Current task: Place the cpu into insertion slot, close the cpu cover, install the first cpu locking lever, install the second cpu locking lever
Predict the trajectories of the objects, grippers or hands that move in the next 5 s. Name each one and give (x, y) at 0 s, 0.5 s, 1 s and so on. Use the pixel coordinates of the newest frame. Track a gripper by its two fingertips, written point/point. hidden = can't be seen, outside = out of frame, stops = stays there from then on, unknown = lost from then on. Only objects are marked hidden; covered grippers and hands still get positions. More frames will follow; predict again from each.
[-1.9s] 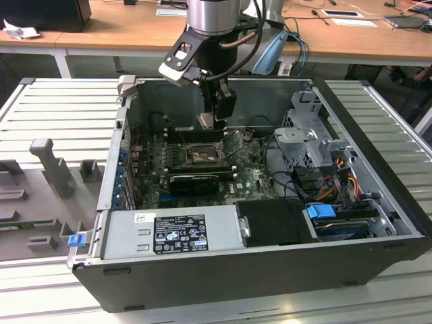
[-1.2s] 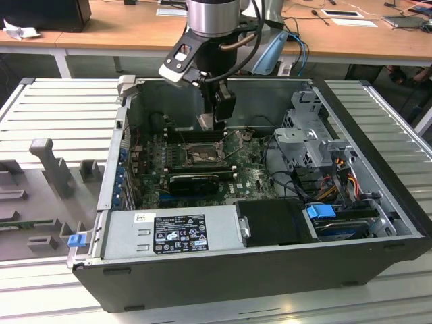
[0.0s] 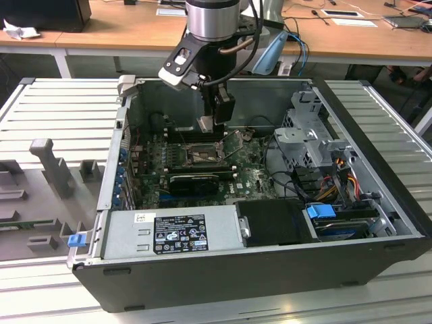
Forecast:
silver CPU chip: (210, 124) (210, 124) (210, 125) (210, 126) (210, 130) (209, 134) (208, 139) (206, 143) (205, 146) (205, 147) (204, 149)
gripper: (218, 131)/(210, 117) (217, 132)/(211, 118) (217, 133)/(212, 118) (216, 134)/(213, 120) (216, 138)/(213, 124) (215, 143)/(212, 128) (213, 148)/(209, 133) (211, 152)/(207, 138) (210, 154)/(207, 140) (208, 155)/(206, 141) (207, 157)/(205, 143)

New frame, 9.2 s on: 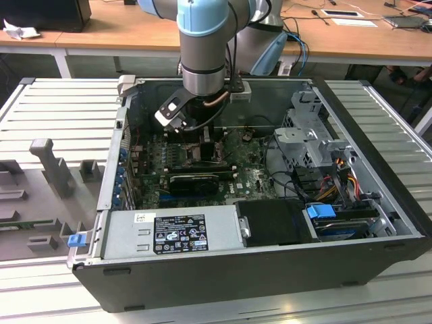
gripper: (206, 163)/(205, 147) (206, 162)/(205, 146) (206, 161)/(205, 145) (207, 159)/(205, 144) (206, 155)/(205, 147) (206, 150)/(206, 150) (206, 148)/(206, 148) (208, 148)/(208, 148) (209, 147)/(209, 146) stops

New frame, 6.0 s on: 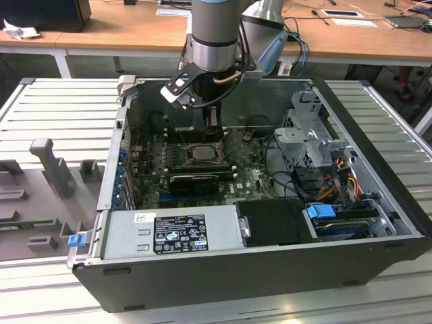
gripper: (210, 140)/(210, 140) (210, 140)/(210, 140) (210, 137)/(210, 137) (211, 137)/(211, 137) (212, 135)/(212, 135) (215, 134)/(215, 134) (218, 134)/(218, 134) (222, 134)/(222, 133) (223, 133)/(223, 132) (229, 132)/(229, 132) (234, 132)/(234, 131)

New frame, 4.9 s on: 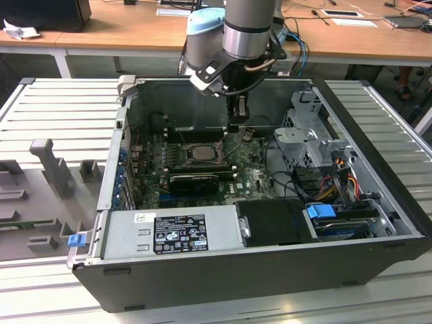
gripper: (234, 132)/(234, 132) (237, 131)/(237, 131) (241, 131)/(241, 131) (246, 131)/(246, 131) (251, 131)/(251, 131) (250, 135)/(250, 135) (250, 138)/(250, 138) (246, 138)/(246, 138) (243, 139)/(243, 139) (241, 139)/(241, 139) (239, 139)/(239, 139)

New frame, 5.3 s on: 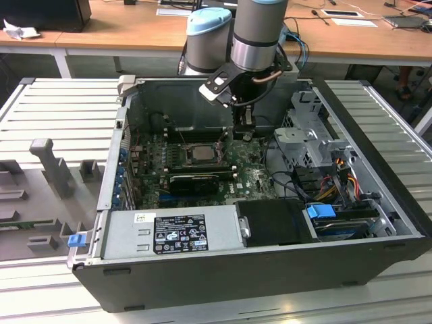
metal CPU cover frame: (225, 142) (222, 141) (221, 141) (219, 141) (218, 141) (217, 141) (216, 142) (215, 142) (209, 147) (204, 153) (204, 153)
gripper: (237, 139)/(237, 139) (234, 139)/(234, 139) (232, 139)/(232, 139) (230, 139)/(230, 139) (229, 139)/(229, 139) (229, 139)/(229, 139) (228, 139)/(228, 139) (227, 139)/(227, 139) (226, 139)/(226, 139) stops

